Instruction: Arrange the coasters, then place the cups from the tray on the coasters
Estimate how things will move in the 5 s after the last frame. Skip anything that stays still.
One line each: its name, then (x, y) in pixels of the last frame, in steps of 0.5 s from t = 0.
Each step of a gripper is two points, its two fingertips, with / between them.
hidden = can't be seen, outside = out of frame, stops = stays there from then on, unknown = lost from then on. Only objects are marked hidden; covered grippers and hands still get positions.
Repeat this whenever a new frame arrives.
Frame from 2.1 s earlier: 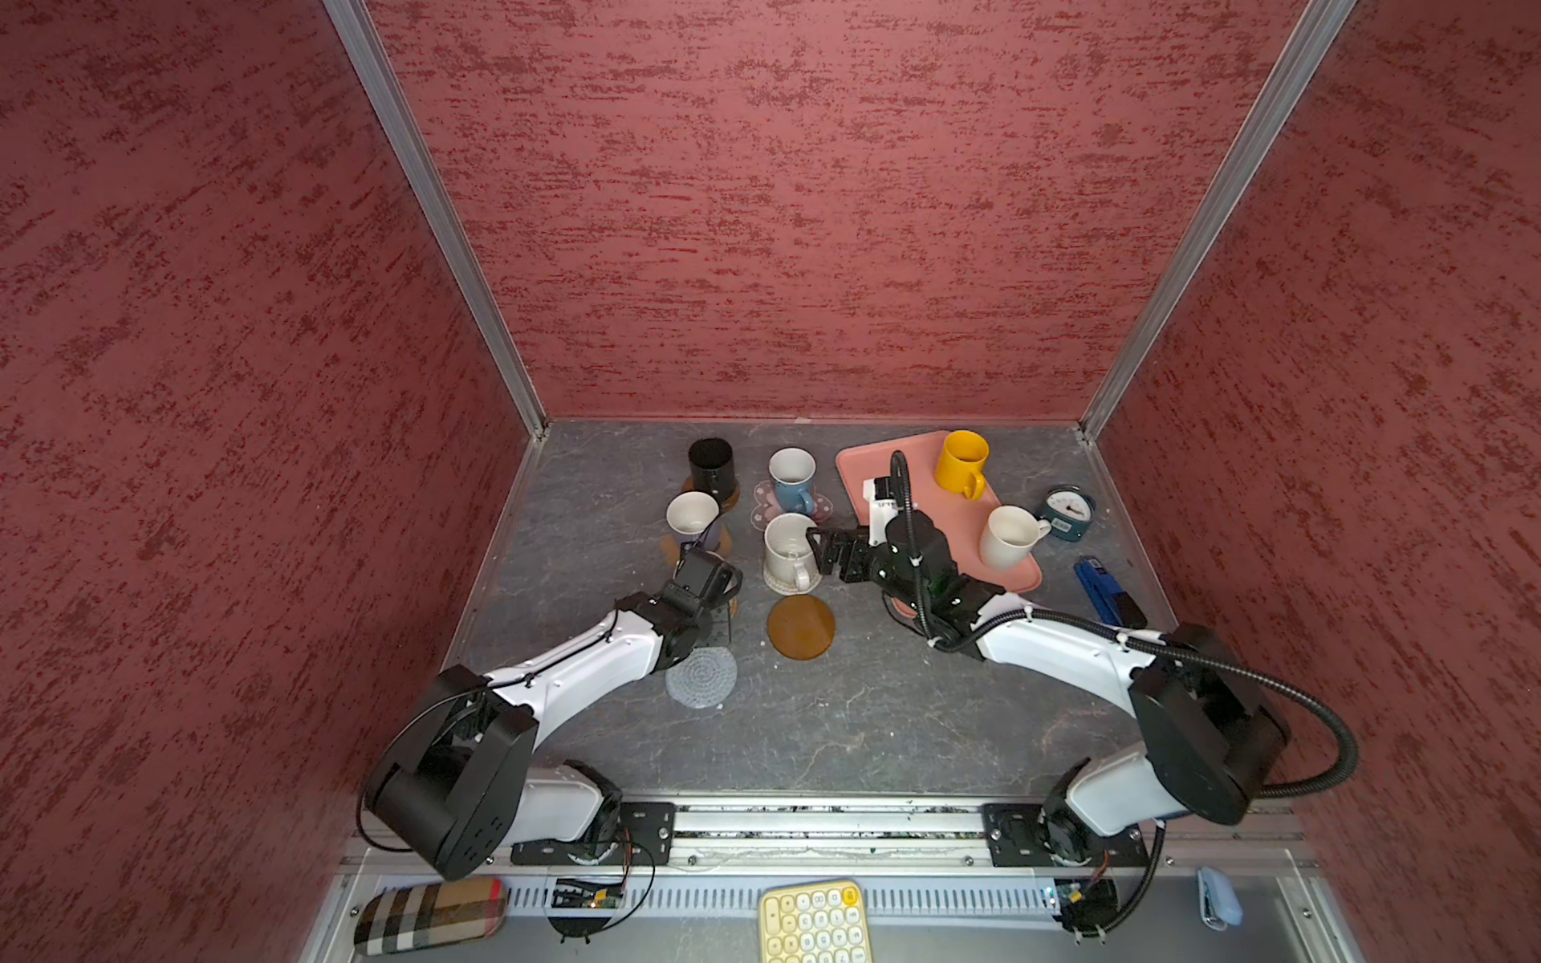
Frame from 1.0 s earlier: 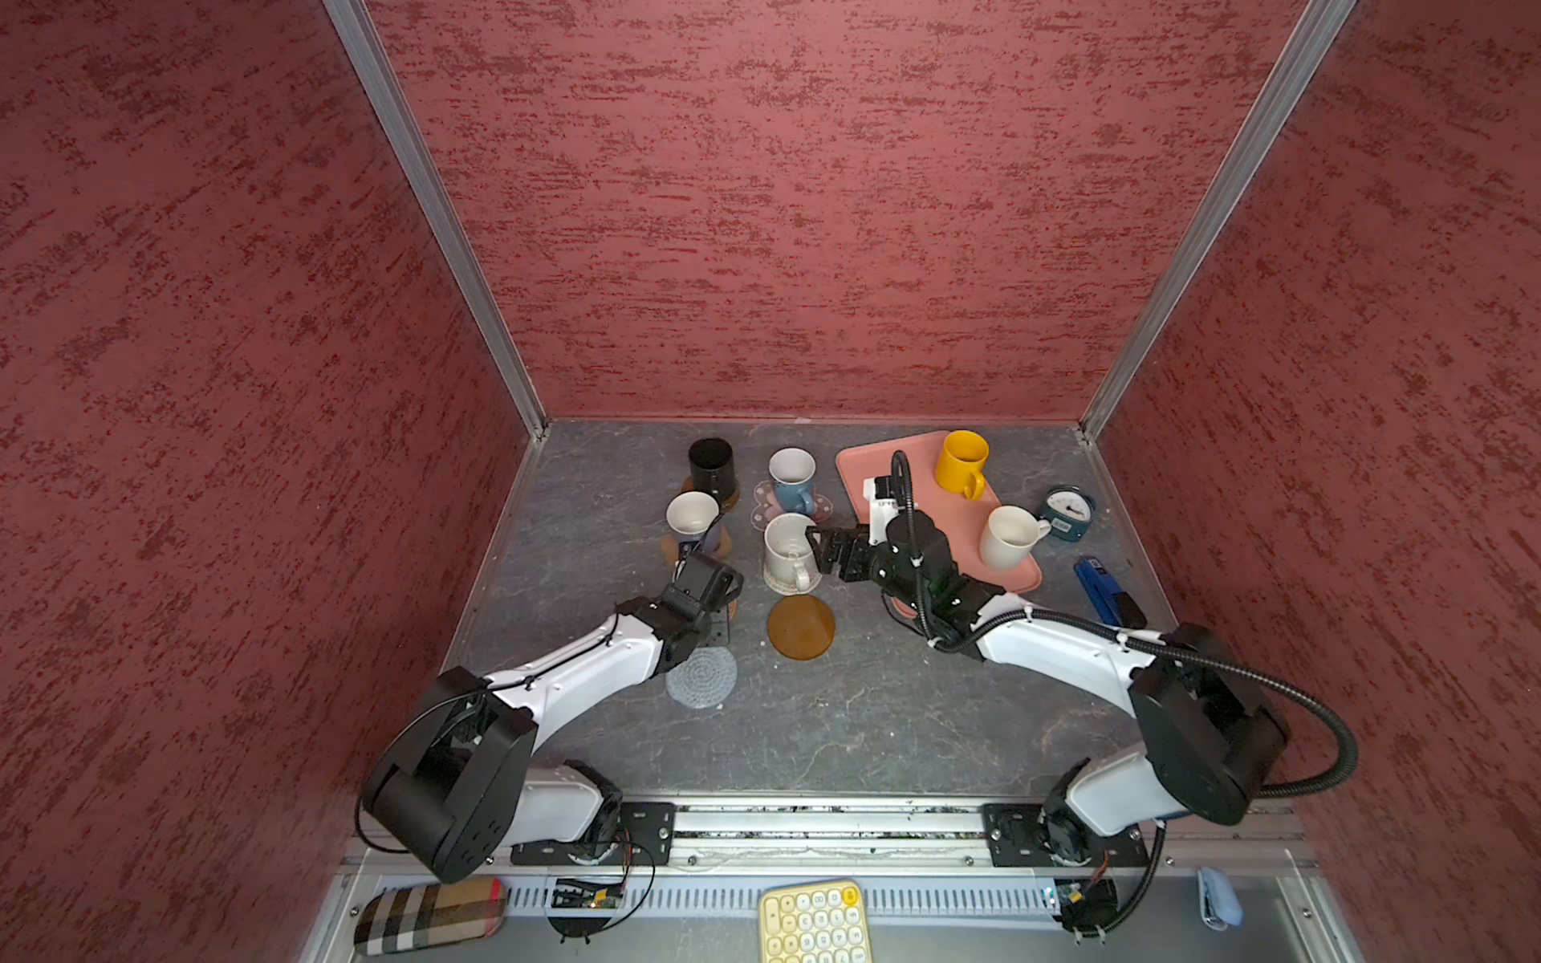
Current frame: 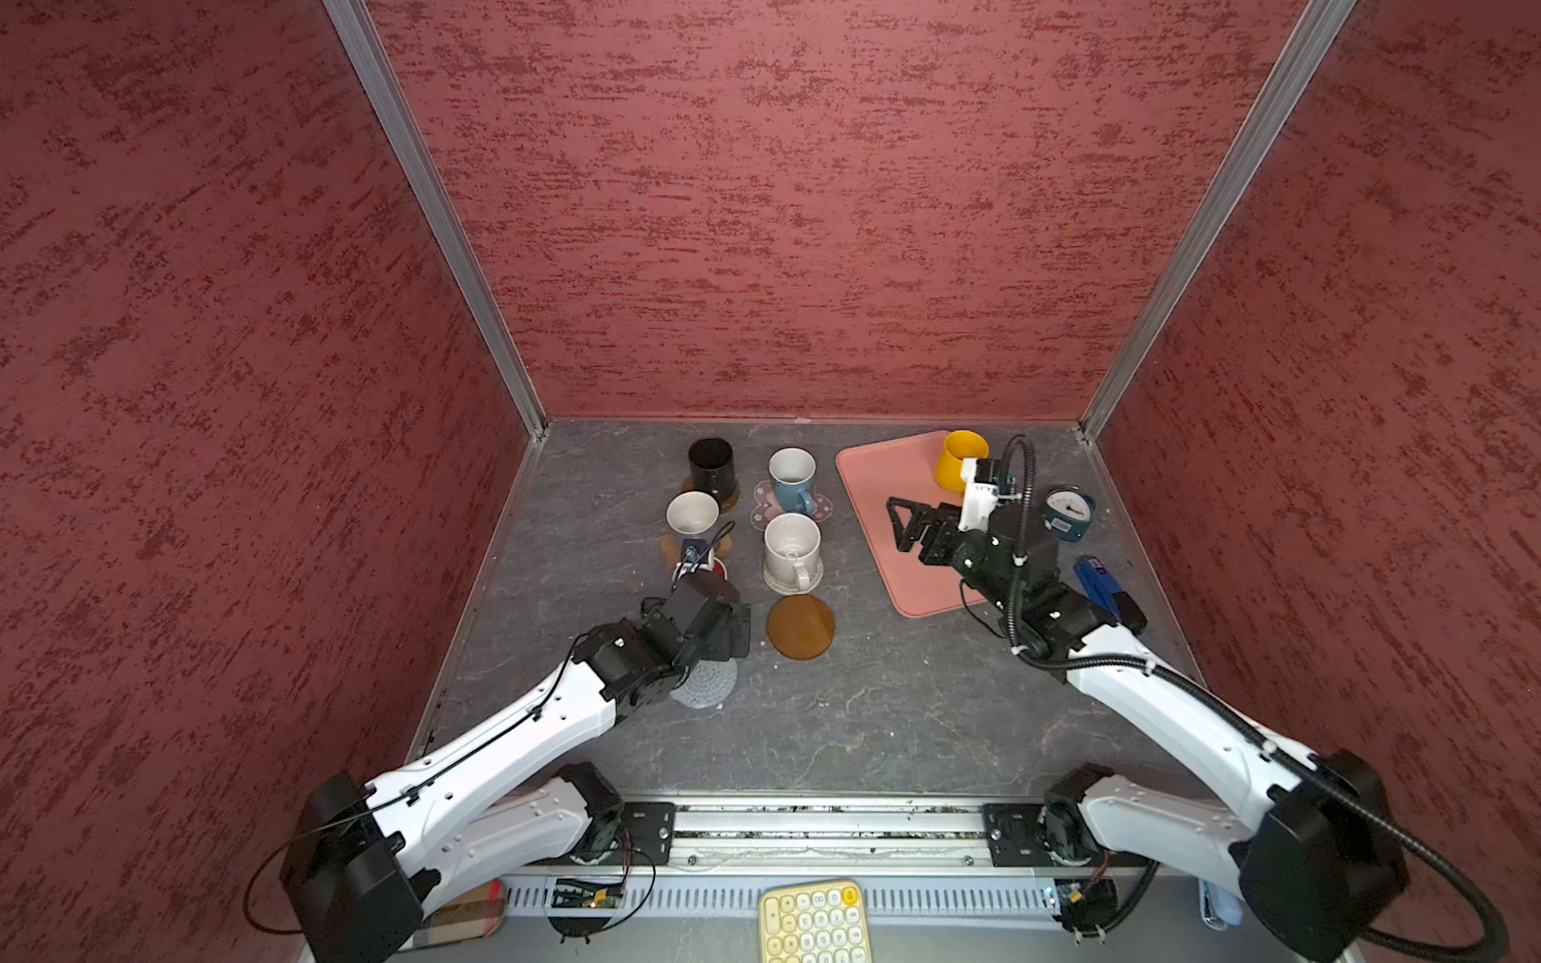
yellow mug: (963, 462) (963, 462) (963, 462) (963, 462) (963, 462) (963, 462) (963, 462) (963, 462) (961, 460) (922, 465) (905, 469)
robot's left gripper: (678, 609)/(742, 614) (717, 597)/(782, 611) (771, 562)/(833, 580) (785, 537)/(842, 547) (804, 508)/(858, 516) (803, 509)/(856, 518) (803, 509)/(856, 518) (804, 509)/(856, 519) (804, 509)/(856, 519) (794, 509)/(847, 519) (777, 516)/(834, 525)
robot's right gripper: (890, 502)/(938, 508) (999, 500)/(1038, 528) (1001, 481)/(1033, 497) (988, 488)/(1018, 498) (985, 475)/(1018, 483) (975, 478)/(1008, 483) (960, 477)/(986, 479) (964, 485)/(973, 486) (961, 486)/(968, 486) (929, 487)/(936, 487) (911, 496)/(919, 495)

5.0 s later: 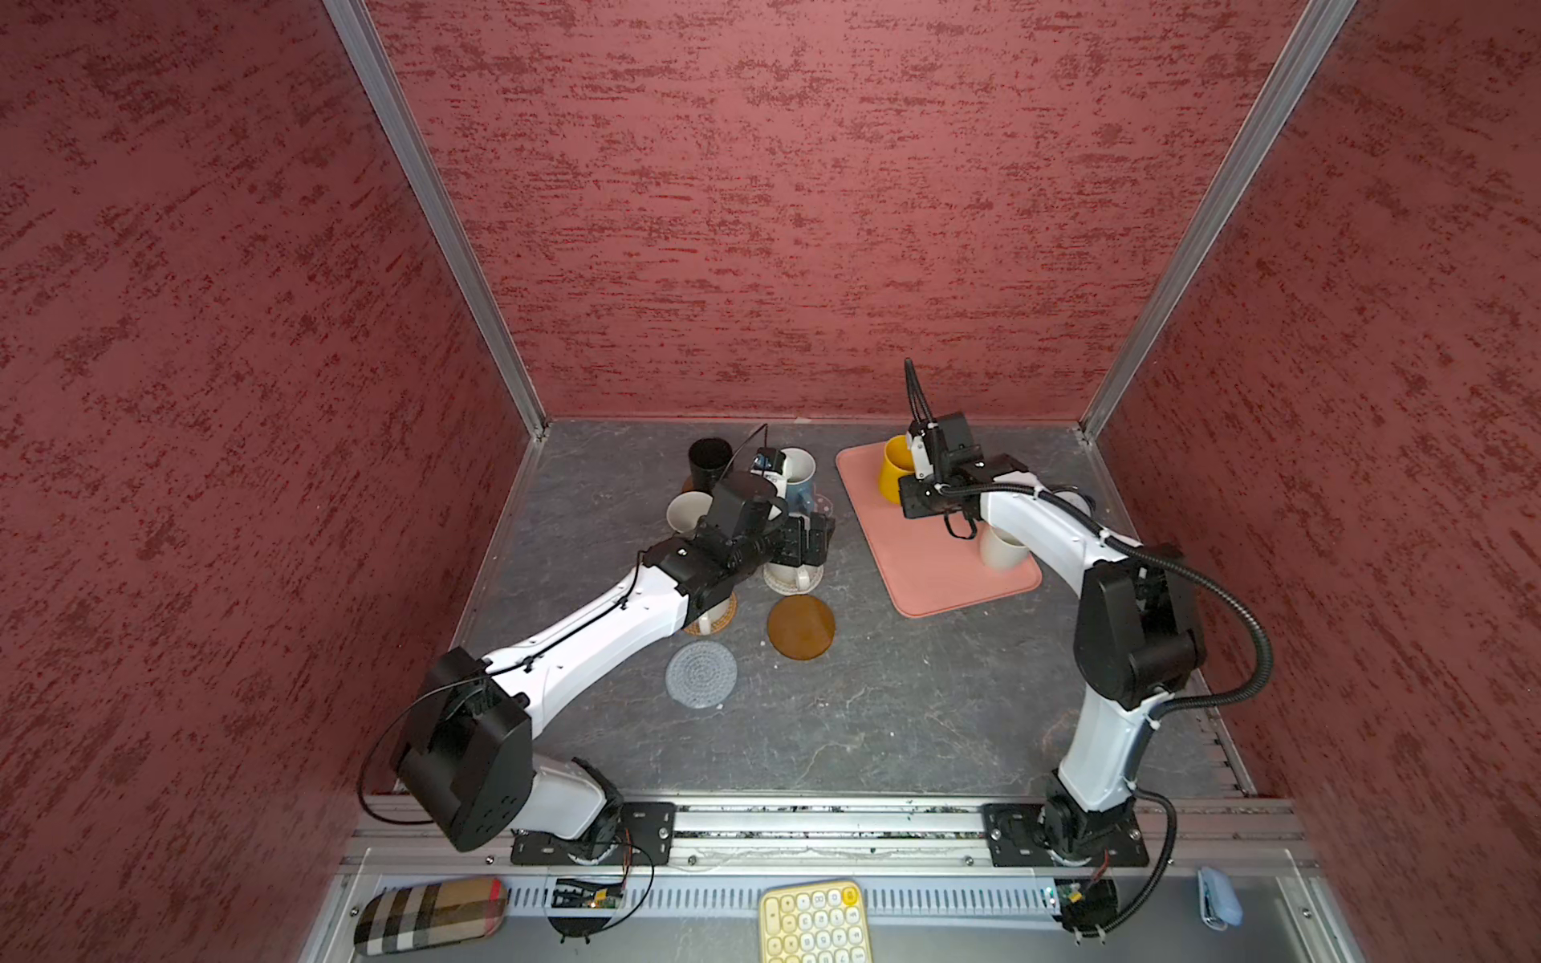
yellow mug: (905, 469) (895, 507) (876, 559) (847, 593) (821, 607) (807, 611) stops
robot's left gripper: (777, 516)/(833, 525) (771, 536)/(829, 546) (773, 557)/(833, 571) (735, 573)/(798, 582) (708, 590)/(772, 596) (702, 592)/(766, 597) (701, 591)/(764, 596) (698, 593)/(762, 598) (705, 584)/(769, 589) (738, 568)/(801, 576) (767, 545)/(829, 556)
robot's right gripper: (911, 496)/(919, 495) (908, 538)/(916, 537) (891, 592)/(899, 589) (865, 627)/(872, 622) (839, 644)/(846, 639) (826, 640)/(833, 635) (821, 639)/(829, 632) (809, 637)/(836, 617) (857, 581)/(896, 566) (949, 521)/(993, 533) (967, 513)/(1003, 527)

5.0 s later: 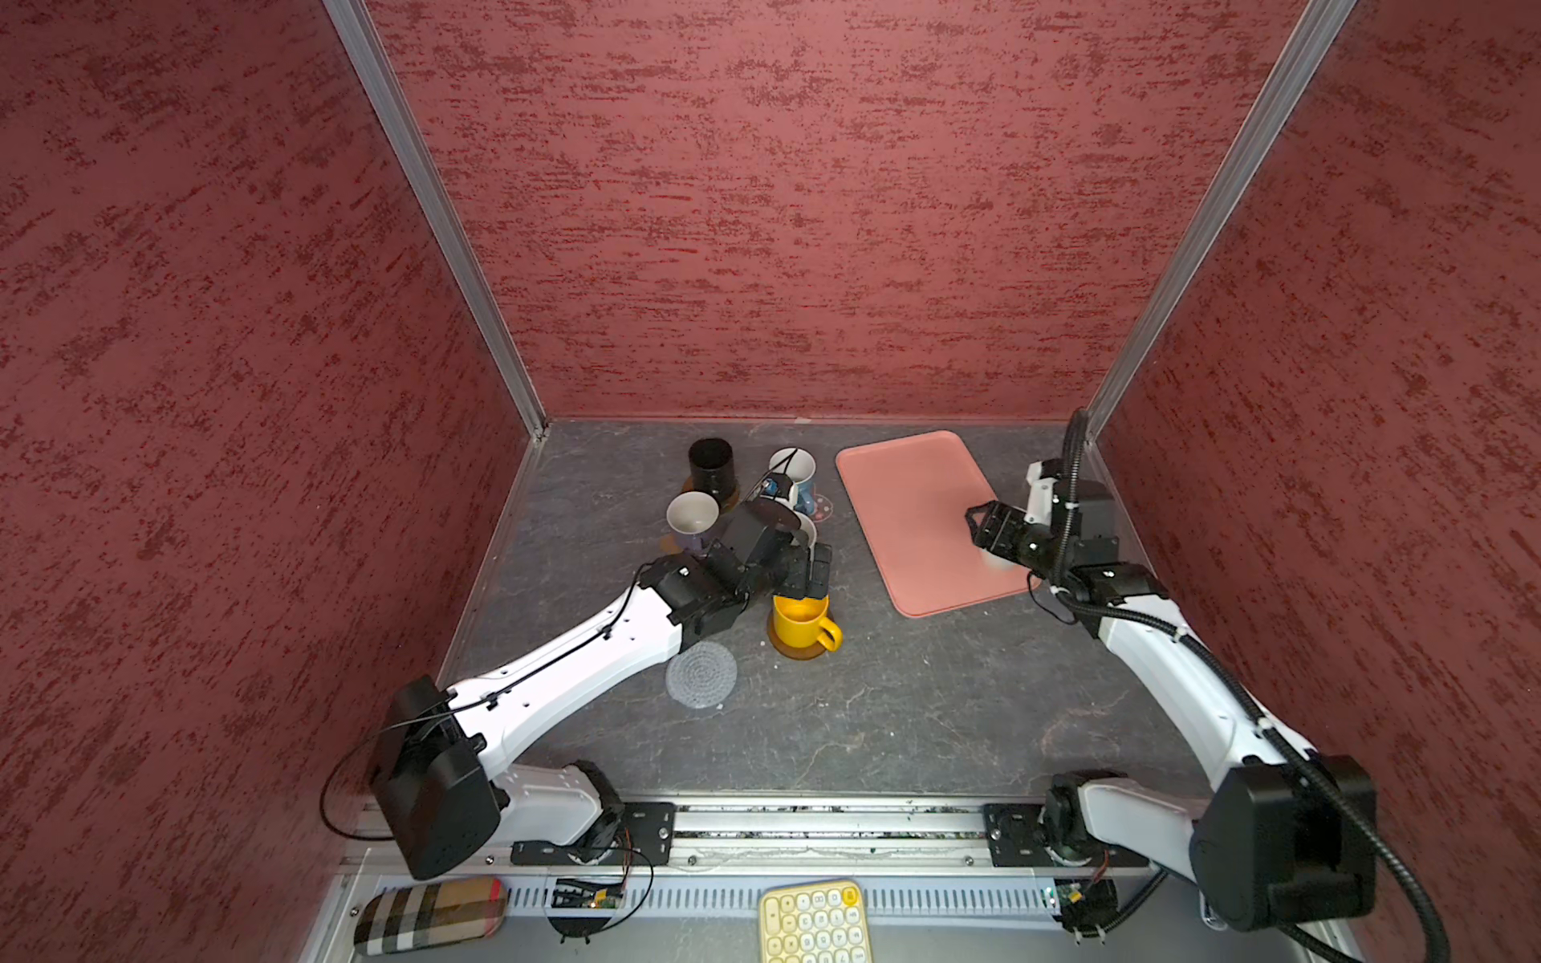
cream white mug: (1011, 537) (1011, 537) (1009, 537) (992, 545) (987, 547) (987, 547) (987, 547) (987, 547) (985, 547) (981, 547) (974, 542)
robot's right gripper: (967, 513)/(1003, 527) (885, 574)/(920, 576) (869, 592)/(904, 594) (835, 601)/(867, 599) (830, 601)/(860, 600) (864, 545)/(900, 546) (970, 529)/(1011, 551) (988, 529)/(1022, 561) (979, 532)/(1010, 565) (972, 534)/(1000, 565) (961, 537)/(989, 567)

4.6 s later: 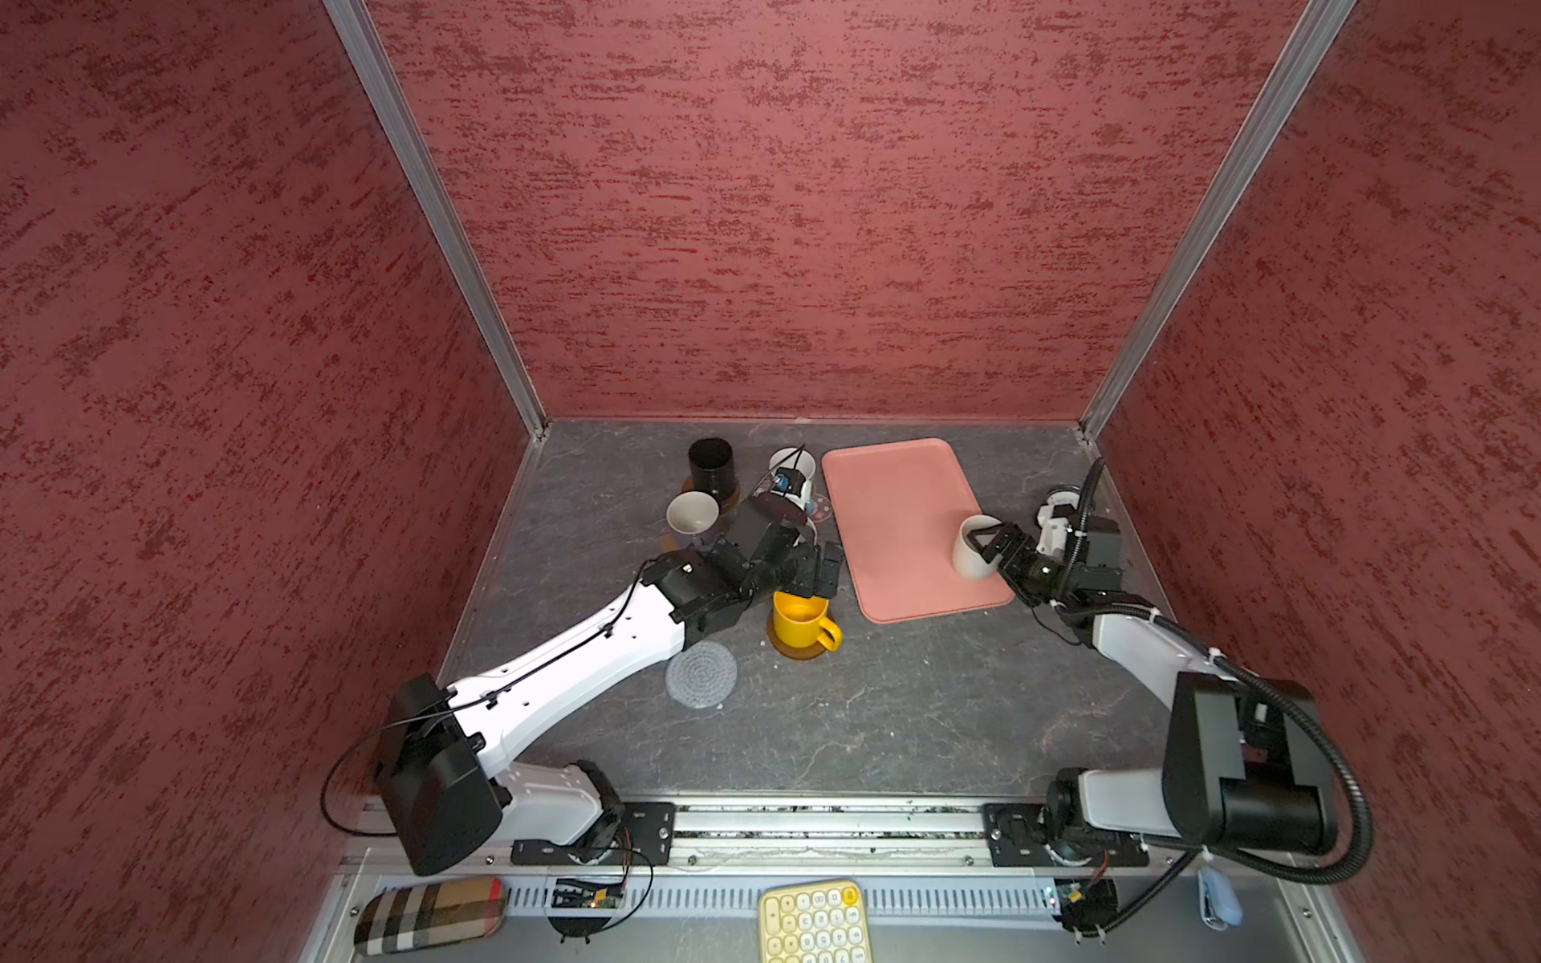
cream white mug: (980, 547) (972, 540) (966, 534) (964, 529) (963, 527) (963, 527) (963, 527) (959, 527) (951, 529) stops
robot's right gripper: (971, 534)/(998, 565) (956, 537)/(983, 566) (938, 536)/(965, 562) (928, 526)/(958, 550) (971, 510)/(996, 527) (1008, 515)/(1009, 515) (1004, 522)/(1005, 523) (999, 529)/(999, 530) (970, 549)/(971, 549) (956, 551)/(956, 551) (981, 544)/(992, 558)

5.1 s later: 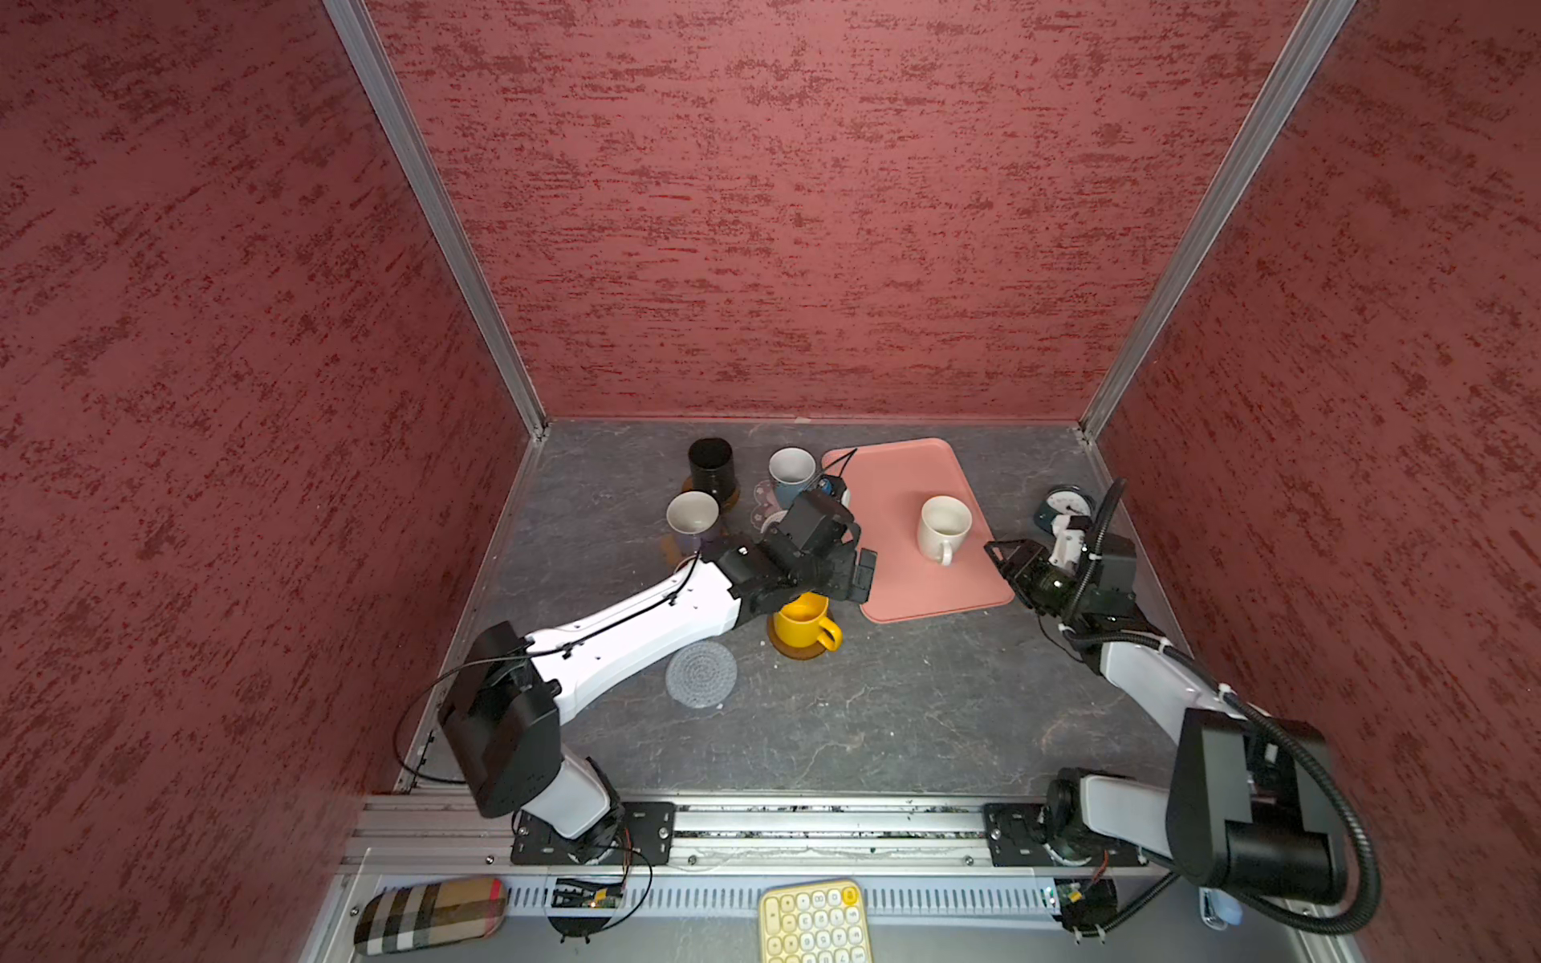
cream white mug: (944, 530) (944, 530) hidden hidden hidden hidden hidden hidden hidden (922, 491) (860, 513)
robot's left gripper: (811, 551)/(872, 568) (862, 543)/(919, 559) (906, 551)/(957, 566) (913, 551)/(958, 562) (910, 548)/(939, 555) (911, 547)/(932, 551) (913, 547)/(930, 550) (920, 544)/(927, 546) (913, 549)/(920, 551) (899, 527)/(907, 530) (840, 554)/(848, 557)
robot's right gripper: (987, 544)/(999, 562) (1006, 553)/(1021, 582) (1045, 561)/(1058, 600) (1034, 577)/(1048, 619) (1029, 579)/(1044, 621) (1027, 579)/(1042, 622) (1024, 579)/(1039, 621) (1022, 574)/(1038, 615) (998, 553)/(1021, 582) (978, 532)/(1008, 552) (920, 532)/(956, 543)

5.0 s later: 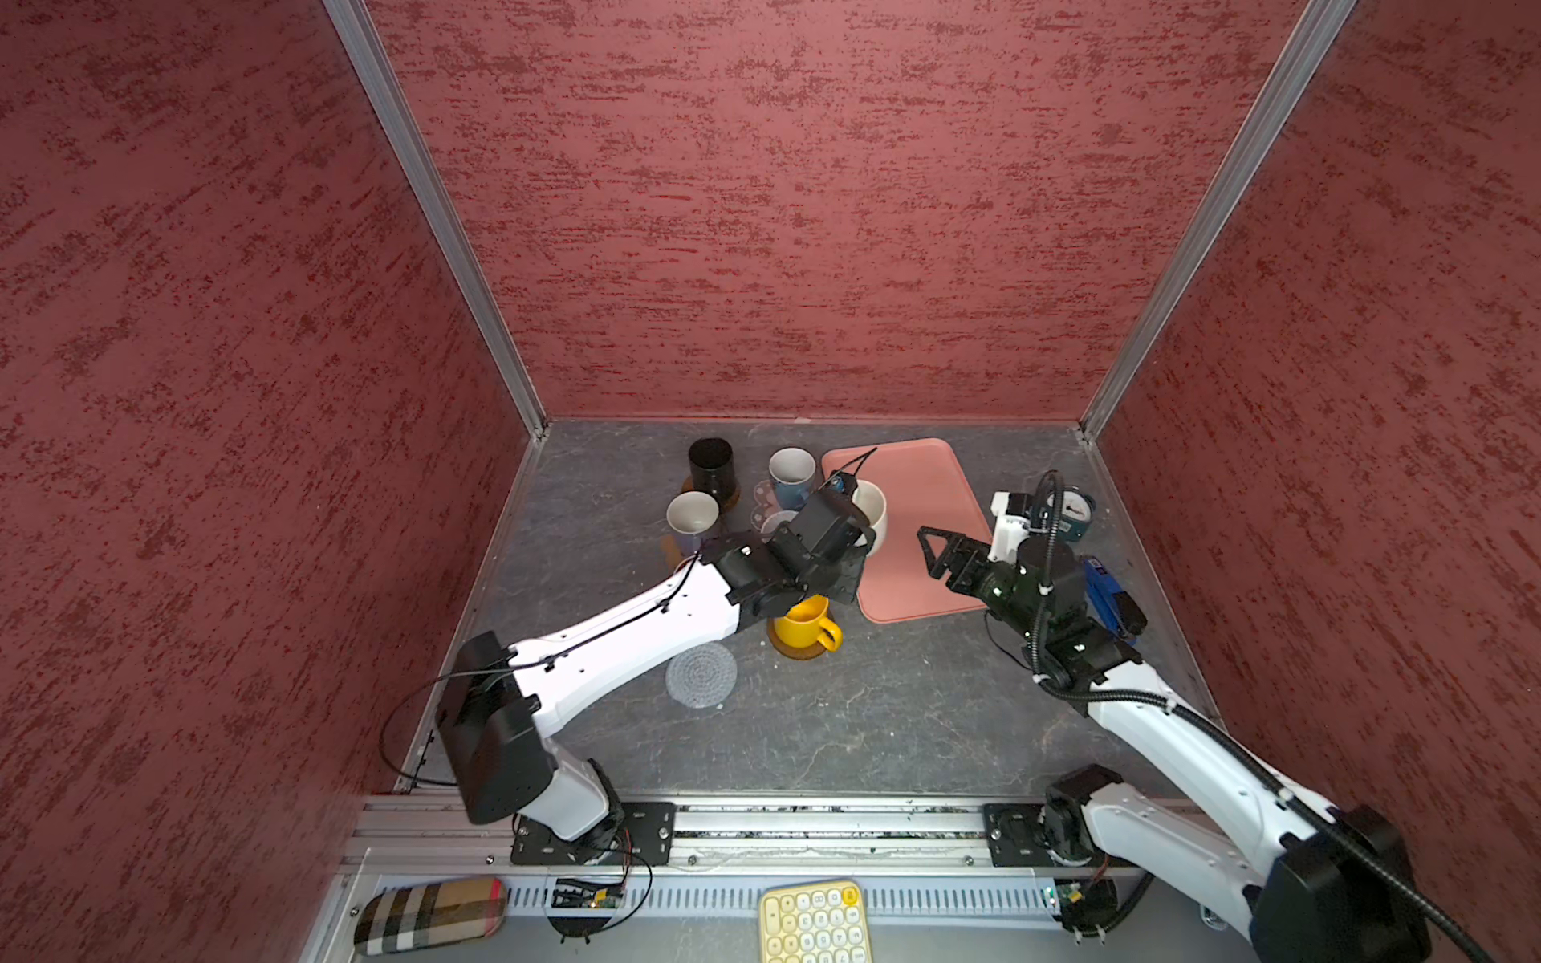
cream white mug: (860, 513) (789, 540) (724, 567) (686, 599) (681, 624) (682, 637) (685, 644) stops
robot's left gripper: (840, 554)/(848, 557) (767, 577)/(775, 579) (702, 612)/(711, 614) (670, 647)/(679, 649) (671, 668)/(680, 669) (671, 685)/(680, 685) (675, 689)/(684, 689) stops
robot's right gripper: (920, 532)/(956, 543) (882, 519)/(923, 526) (870, 510)/(913, 515) (885, 495)/(927, 502) (899, 497)/(939, 505) stops

